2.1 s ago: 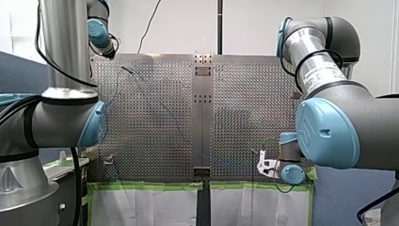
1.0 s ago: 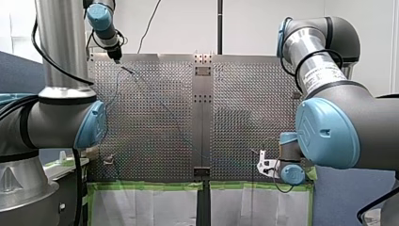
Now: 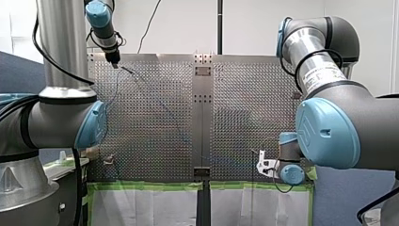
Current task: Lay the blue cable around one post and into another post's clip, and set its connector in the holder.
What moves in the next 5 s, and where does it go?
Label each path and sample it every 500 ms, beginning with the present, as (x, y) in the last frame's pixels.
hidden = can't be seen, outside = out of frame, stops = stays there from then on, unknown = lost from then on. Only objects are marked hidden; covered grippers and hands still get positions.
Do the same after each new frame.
robot's left gripper: (116, 62) (114, 62) (114, 63) (116, 61) (128, 66) (144, 80) (155, 95) (164, 99) (174, 92) (176, 90) (176, 100)
robot's right gripper: (277, 166) (277, 166) (277, 166) (277, 166) (277, 166) (275, 166) (273, 165) (273, 163) (275, 163) (271, 164) (269, 164)

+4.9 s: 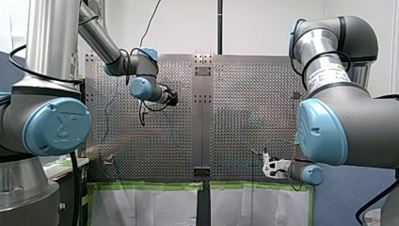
robot's left gripper: (176, 100) (175, 103) (179, 116) (179, 119) (184, 129) (188, 131) (195, 137) (195, 146) (202, 155) (205, 161) (205, 161)

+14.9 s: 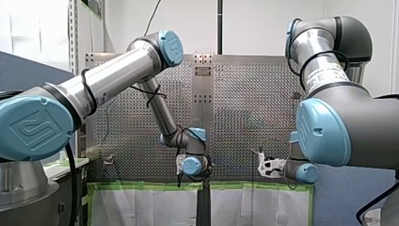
thin blue cable: (164, 107) (166, 108) (168, 108) (170, 108) (172, 109) (173, 109) stops
robot's left gripper: (207, 161) (215, 162) (227, 157) (228, 156) (235, 162) (238, 159) (235, 158) (233, 158) (234, 157) (239, 159) (241, 157)
robot's right gripper: (264, 163) (267, 163) (274, 163) (281, 161) (284, 160) (289, 159) (291, 158) (292, 156) (293, 154) (294, 153) (296, 152)

